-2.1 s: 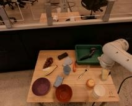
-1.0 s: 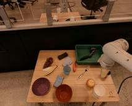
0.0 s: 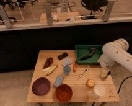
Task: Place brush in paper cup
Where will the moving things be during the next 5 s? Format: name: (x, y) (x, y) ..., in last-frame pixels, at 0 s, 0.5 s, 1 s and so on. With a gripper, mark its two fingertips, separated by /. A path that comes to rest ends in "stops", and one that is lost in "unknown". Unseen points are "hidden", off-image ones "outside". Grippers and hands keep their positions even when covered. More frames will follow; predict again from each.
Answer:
robot's right gripper: (102, 77)/(98, 62) (102, 77)/(98, 62) (101, 71)/(97, 56) (98, 63)/(91, 51) (97, 62)/(90, 50) (96, 61)/(89, 49) (94, 57)/(86, 48) (93, 59)/(84, 51) (93, 61)/(84, 53) (93, 62)/(84, 54) (91, 61)/(84, 55)

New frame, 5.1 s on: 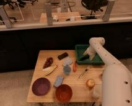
robot's right gripper: (90, 61)/(84, 56) (87, 60)/(86, 59) (88, 60)/(87, 59) (91, 62)/(86, 57) (92, 62)/(85, 53) (91, 60)/(85, 50) (91, 59)/(85, 49) (90, 59)/(84, 49) stops

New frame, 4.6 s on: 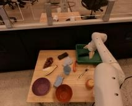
black dish brush: (89, 53) (89, 53) (89, 53) (89, 53) (89, 53) (88, 53) (89, 51) (91, 49) (95, 47) (97, 47) (97, 47)
robot's right gripper: (90, 59)/(84, 50) (89, 60)/(84, 50) (88, 61)/(83, 52) (87, 60)/(83, 54) (85, 59)/(83, 56) (85, 58)/(84, 56) (85, 57)/(84, 57) (88, 53)/(87, 52) (93, 50)/(92, 49) (95, 50)/(95, 49) (95, 50)/(95, 49)

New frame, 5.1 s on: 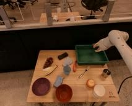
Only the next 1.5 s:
black dish brush: (97, 47) (99, 48) (101, 50) (106, 54)
robot's right gripper: (95, 50)/(95, 49) (98, 50)/(97, 49) (101, 52)/(100, 51) (107, 57)/(106, 55)

